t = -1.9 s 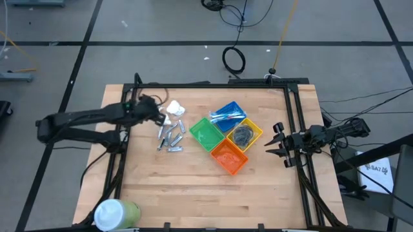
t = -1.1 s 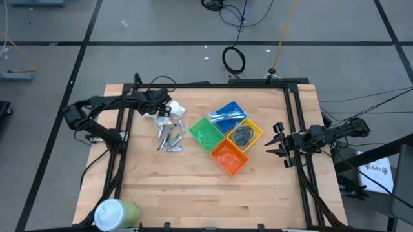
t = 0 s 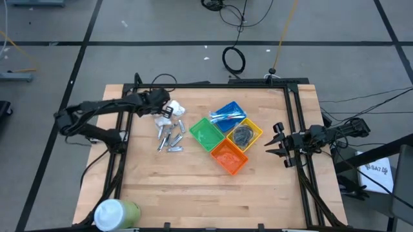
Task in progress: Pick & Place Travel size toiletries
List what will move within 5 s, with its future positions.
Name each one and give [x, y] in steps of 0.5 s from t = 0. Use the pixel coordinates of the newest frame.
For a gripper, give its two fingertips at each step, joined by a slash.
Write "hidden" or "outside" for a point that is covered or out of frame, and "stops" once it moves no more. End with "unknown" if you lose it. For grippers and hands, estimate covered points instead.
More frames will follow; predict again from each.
small clear bag of white items: [156, 112] [172, 114] [185, 117] [191, 122] [198, 127] [203, 132] stops
bag of white cotton balls: [176, 108] [176, 108] [176, 108] [176, 108] [176, 108] [176, 108] hidden hidden hidden hidden [192, 113]
robot's left gripper: [159, 105]/[159, 105] [172, 103]/[172, 103] [187, 113]/[187, 113] [201, 127]/[201, 127] [201, 125]/[201, 126] [196, 120]/[200, 128] [167, 103]/[176, 108] [169, 107]/[177, 110] [170, 111]/[176, 113] [177, 110]/[177, 110] [193, 119]/[193, 119]

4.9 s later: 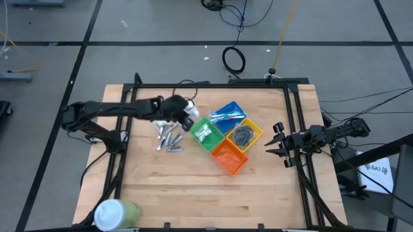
bag of white cotton balls: [190, 110] [202, 126] [206, 132] stops
clear bag of cotton swabs: [163, 121] hidden hidden hidden hidden hidden hidden hidden hidden hidden [169, 130]
robot's left gripper: [189, 115]/[189, 115] [202, 129]/[202, 129] [202, 137]/[203, 137] [203, 134]/[204, 136] [202, 128]/[206, 134] [177, 117]/[184, 122] [164, 120]/[170, 124] [160, 123]/[164, 129] [158, 122]/[163, 127] [161, 124]/[161, 124] [172, 119]/[172, 119]

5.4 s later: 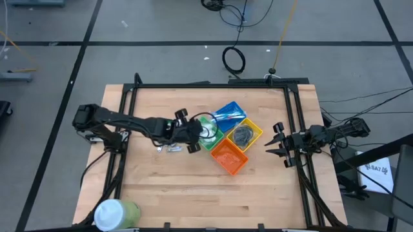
robot's left gripper: [199, 126]/[199, 126] [202, 135]/[202, 135] [203, 141]/[203, 141] [203, 136]/[203, 137] [203, 130]/[204, 135] [202, 125]/[204, 135] [201, 122]/[204, 130] [202, 122]/[204, 129] [189, 117]/[193, 123] [165, 122]/[171, 126] [156, 126]/[162, 129]

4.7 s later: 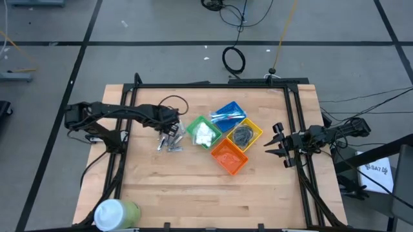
small silver tube: [161, 131] [161, 131] [161, 131] hidden hidden hidden hidden hidden hidden [226, 159] [226, 159]
robot's left gripper: [159, 124]/[166, 127] [157, 128]/[163, 131] [157, 130]/[162, 131] [160, 128]/[162, 128] [179, 122]/[180, 123] [211, 135]/[212, 137] [227, 148]/[228, 149] [228, 149]/[229, 152] [222, 143]/[224, 147] [181, 128]/[184, 131] [161, 134]/[170, 138]

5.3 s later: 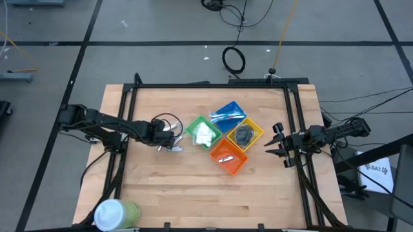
small silver tube: [161, 144] hidden hidden hidden hidden hidden hidden [226, 147] [227, 149] [227, 150] [237, 157]
robot's left gripper: [155, 135]/[165, 139] [157, 140]/[165, 143] [158, 142]/[163, 144] [163, 143]/[164, 144] [169, 140]/[170, 140] [193, 133]/[194, 134] [220, 139]/[221, 140] [226, 149]/[226, 151] [226, 148]/[227, 152] [226, 148]/[227, 152] [220, 141]/[222, 149]

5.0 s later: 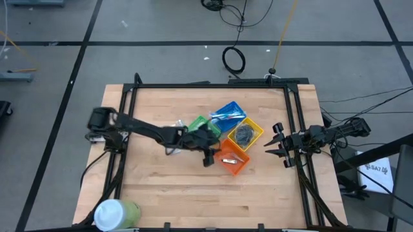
small silver tube: [171, 128] hidden hidden hidden hidden hidden hidden hidden hidden [231, 154] [230, 159]
robot's left gripper: [220, 141]/[222, 149] [177, 118]/[182, 124] [168, 124]/[174, 127] [168, 124]/[174, 128] [168, 127]/[173, 131] [170, 129]/[173, 132] [173, 129]/[174, 130] [191, 131]/[192, 132] [218, 140]/[218, 142] [230, 154]/[230, 155] [229, 153]/[230, 157]

